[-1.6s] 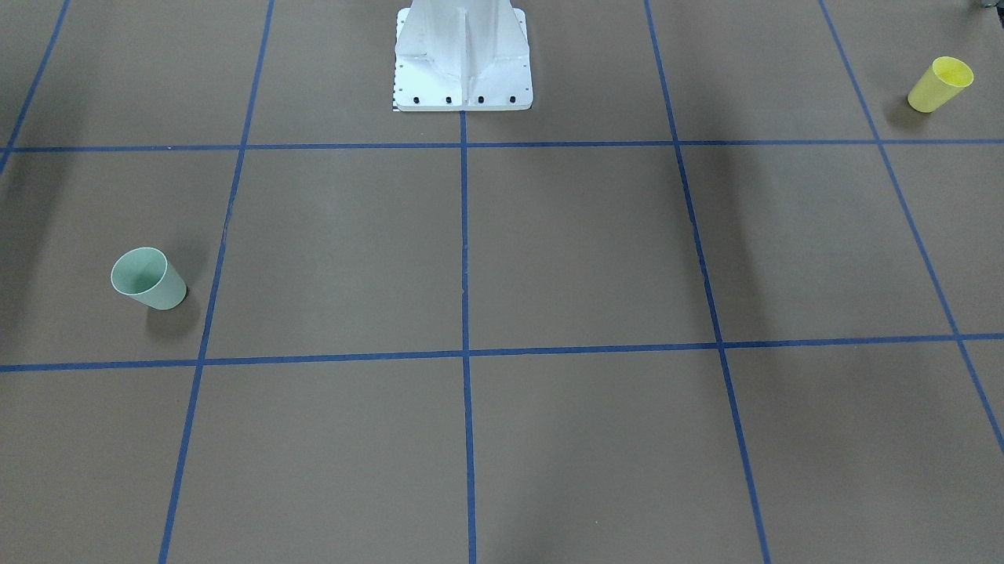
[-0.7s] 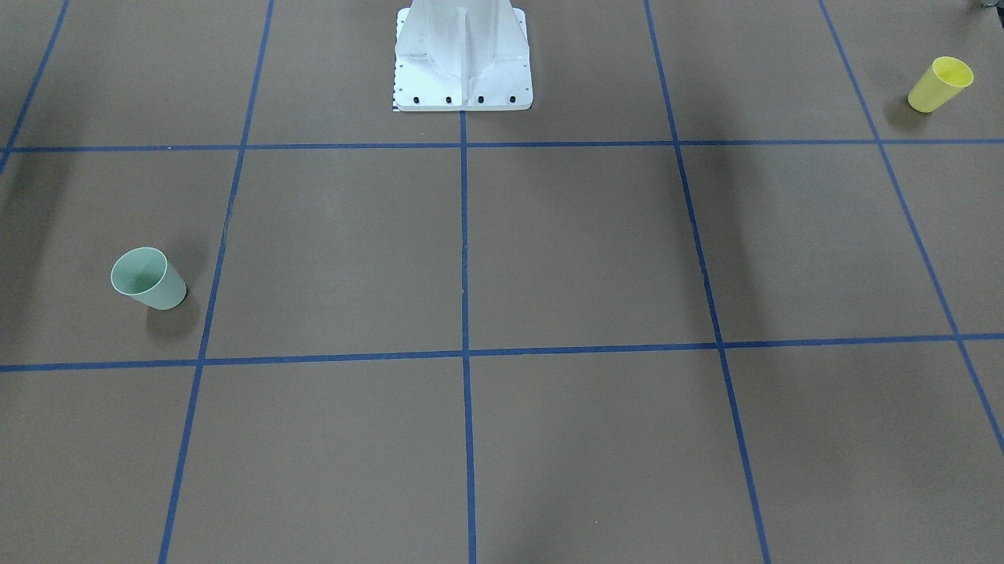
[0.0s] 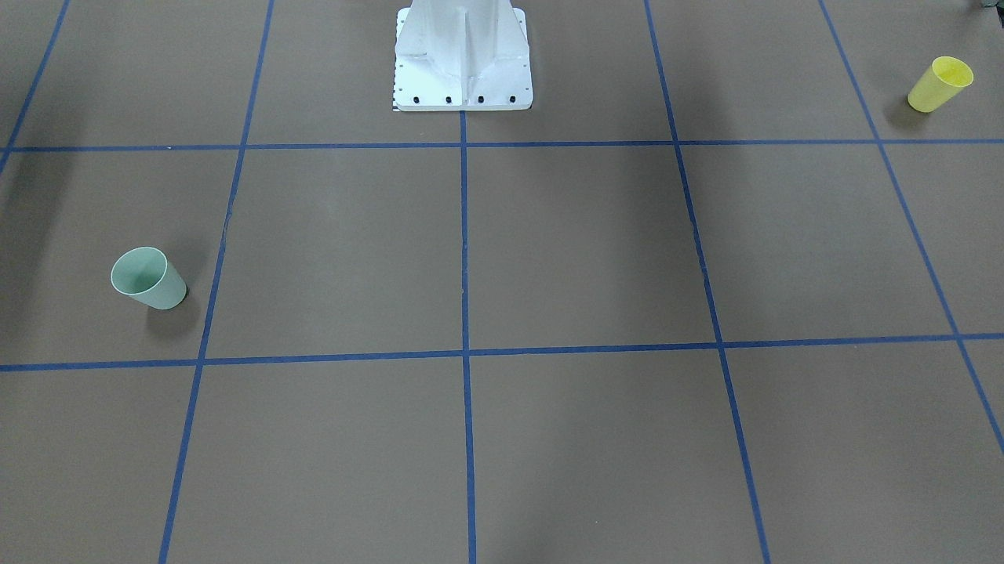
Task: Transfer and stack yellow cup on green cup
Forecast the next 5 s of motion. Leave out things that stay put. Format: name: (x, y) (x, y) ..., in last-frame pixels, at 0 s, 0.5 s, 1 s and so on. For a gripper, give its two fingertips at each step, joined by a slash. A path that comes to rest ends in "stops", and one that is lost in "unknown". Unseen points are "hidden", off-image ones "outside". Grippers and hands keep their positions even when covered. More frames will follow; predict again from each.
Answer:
robot's left gripper: outside outside outside/(975, 95) (979, 52)/(956, 101) (951, 53)/(941, 103) (938, 50)/(939, 99) (923, 59)/(935, 105) (919, 71)/(938, 112) (918, 69)/(939, 109) (907, 70)/(931, 107) (917, 66)/(943, 101)

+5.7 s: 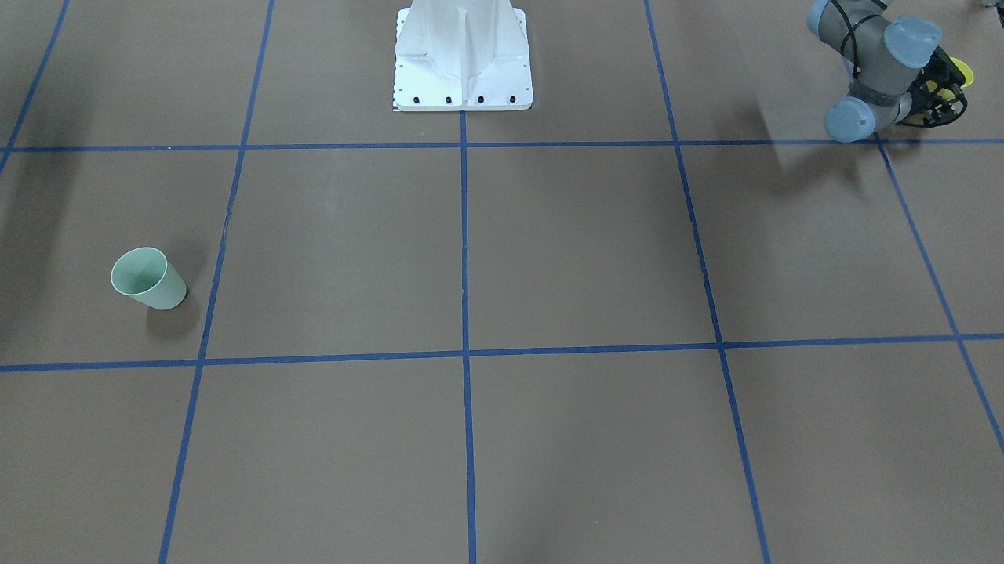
yellow cup: (940, 85) (943, 85) (945, 85) hidden hidden hidden hidden hidden (844, 319) (736, 313) (615, 250)
robot's left gripper: (924, 68)/(951, 102) (924, 74)/(952, 107) (930, 74)/(954, 102) (955, 57)/(974, 83) (995, 25)/outside outside outside (1002, 257)/(978, 300) (841, 313)/(802, 339) (746, 317)/(696, 320) (636, 281)/(589, 261)

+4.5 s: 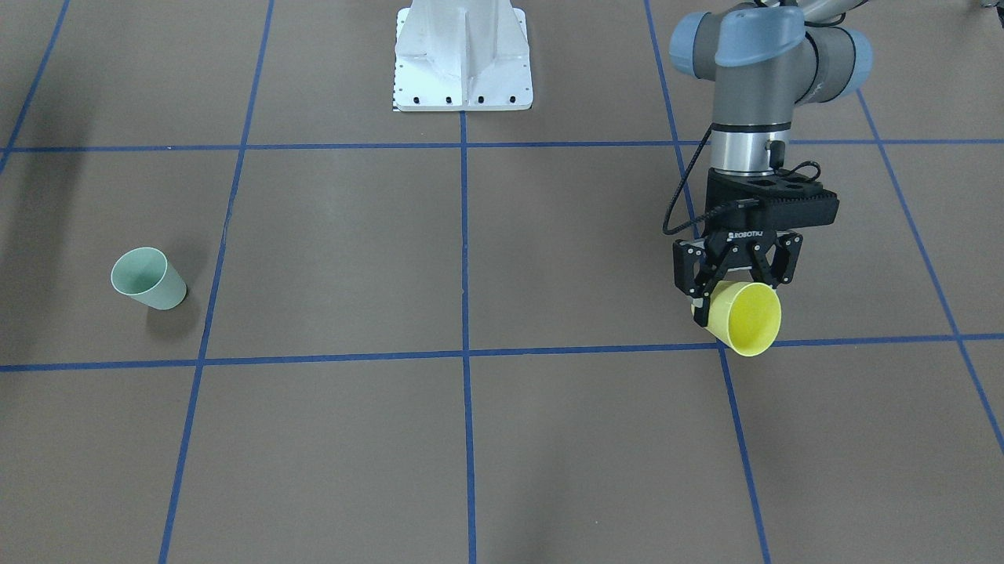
yellow cup: (744, 316) (622, 254) (510, 196) (483, 178) (456, 160) (447, 153) (445, 151) (442, 148) (436, 144) (430, 139) (425, 134)
robot's left gripper: (751, 317)/(701, 322) (644, 285)/(596, 266) (520, 216)/(487, 183) (464, 171)/(441, 131) (458, 179)/(436, 140) (457, 183)/(436, 144) (457, 181)/(437, 141) (451, 177)/(433, 138) (445, 172)/(428, 132) (440, 166)/(424, 126) (432, 163)/(415, 122)
robot's right gripper: outside outside outside outside (164, 223)/(108, 245) (302, 208)/(244, 225) (368, 177)/(314, 198) (402, 157)/(349, 182) (411, 152)/(359, 176) (417, 147)/(367, 171) (419, 146)/(374, 168)

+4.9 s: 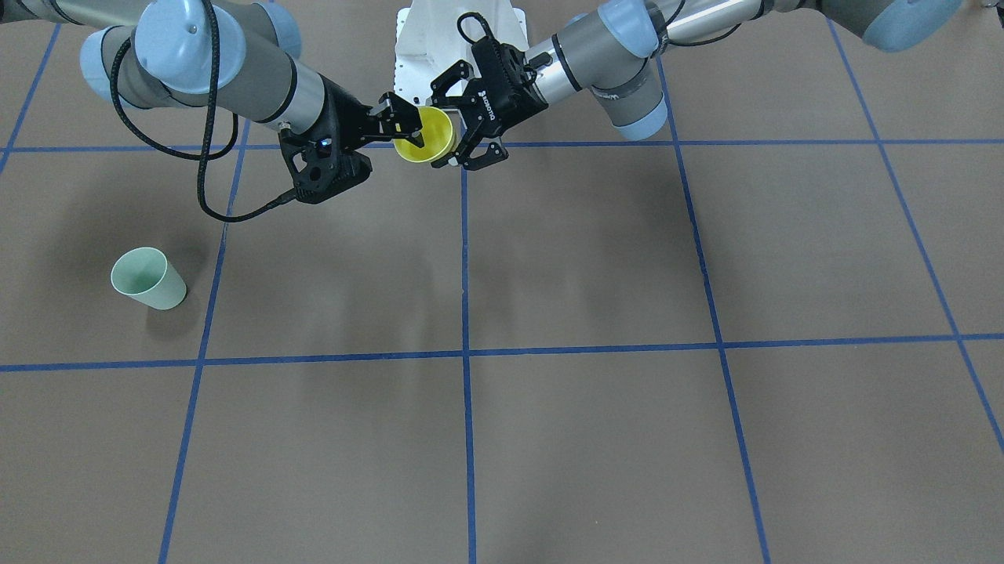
yellow cup: (425, 135) (424, 133) (423, 132) (422, 130) (422, 129) (422, 128) (423, 127) (419, 131) (415, 135) (405, 146) (384, 172)
robot's left gripper: (433, 164)/(417, 123) (429, 160)/(414, 120) (428, 157)/(413, 116) (428, 158)/(413, 117) (427, 157)/(412, 117) (428, 158)/(413, 118) (427, 156)/(411, 115) (427, 156)/(402, 99) stops
robot's right gripper: (420, 145)/(373, 168) (415, 150)/(383, 166) (410, 154)/(395, 161) (412, 152)/(399, 159) (414, 150)/(400, 157) (411, 150)/(404, 154) (411, 151)/(405, 154) (410, 153)/(405, 156) (405, 157)/(402, 158) (396, 163)/(393, 164) (387, 167)/(384, 168)

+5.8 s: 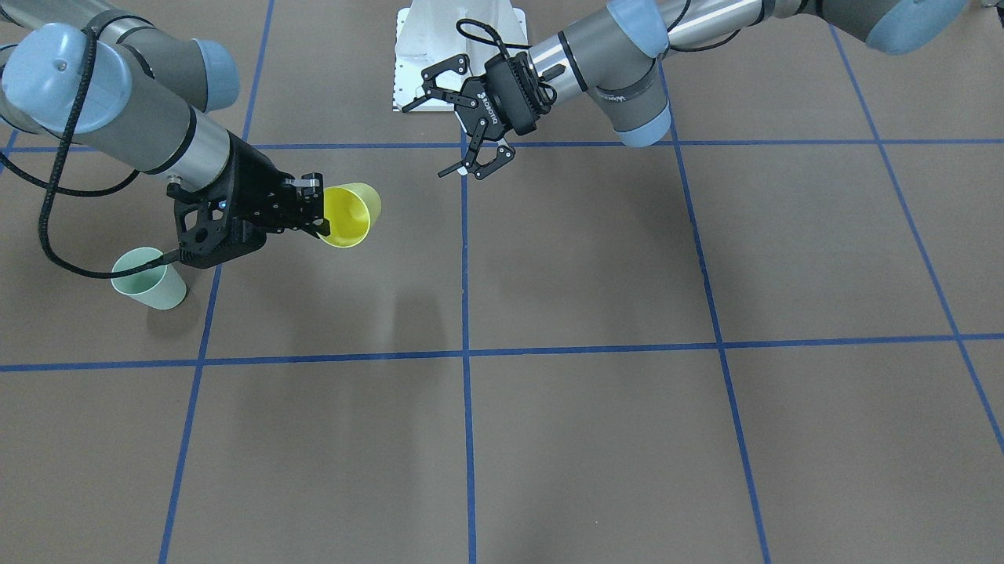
yellow cup: (348, 215) (285, 245) (221, 276) (147, 281) (87, 266) (103, 258) (117, 250) (127, 243) (119, 248) (110, 253) (112, 257)
robot's left gripper: (438, 172)/(407, 114) (478, 222)/(438, 169) (548, 268)/(501, 224) (604, 288)/(555, 251) (663, 304)/(609, 275) (709, 305)/(653, 278) (718, 306)/(662, 279) stops
robot's right gripper: (330, 230)/(327, 232) (287, 272)/(284, 273) (198, 299)/(194, 299) (113, 297)/(109, 298) (41, 275)/(37, 275) (45, 263)/(40, 263) (88, 255)/(83, 255) (97, 252)/(93, 252) (91, 256)/(87, 256) (77, 261)/(73, 261) (81, 269)/(77, 269)

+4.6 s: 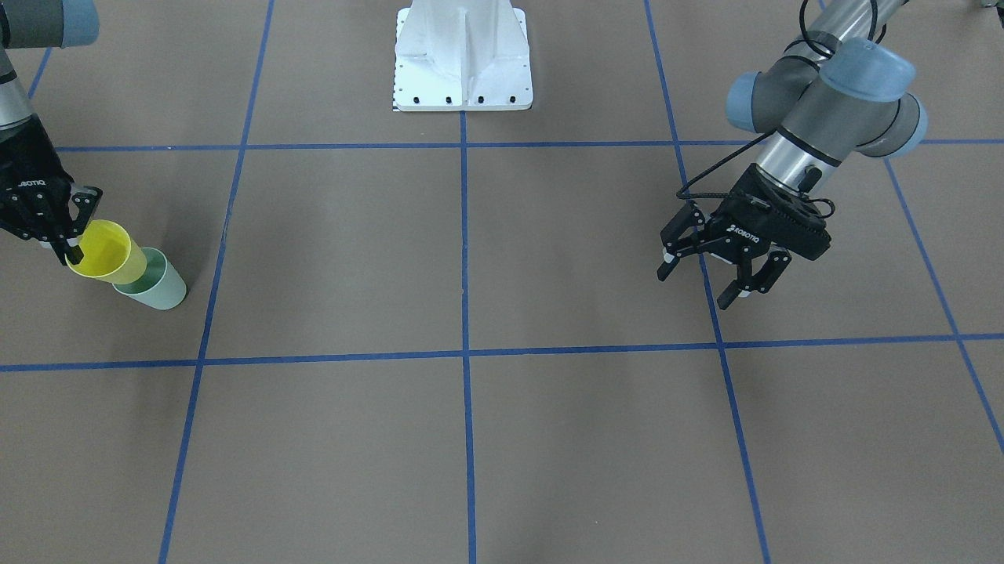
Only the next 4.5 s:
yellow cup: (108, 254) (113, 258) (114, 259) (115, 260) (117, 260) (121, 261) (125, 263) (130, 265) (137, 269) (140, 271)
robot's left gripper: (717, 305)/(661, 278) (718, 306)/(663, 280) (719, 307)/(663, 281) (718, 307)/(663, 281) (719, 307)/(664, 281) (719, 307)/(664, 281) (719, 307)/(664, 281) (719, 307)/(664, 281) (727, 309)/(671, 284) (837, 325)/(772, 299)
robot's right gripper: (77, 263)/(73, 263) (82, 269)/(78, 270) (84, 268)/(80, 269) (85, 269)/(80, 269) (87, 270)/(83, 271) (92, 272)/(88, 272) (98, 274)/(94, 274) (101, 273)/(94, 274) (125, 264)/(65, 271) (139, 256)/(70, 266)

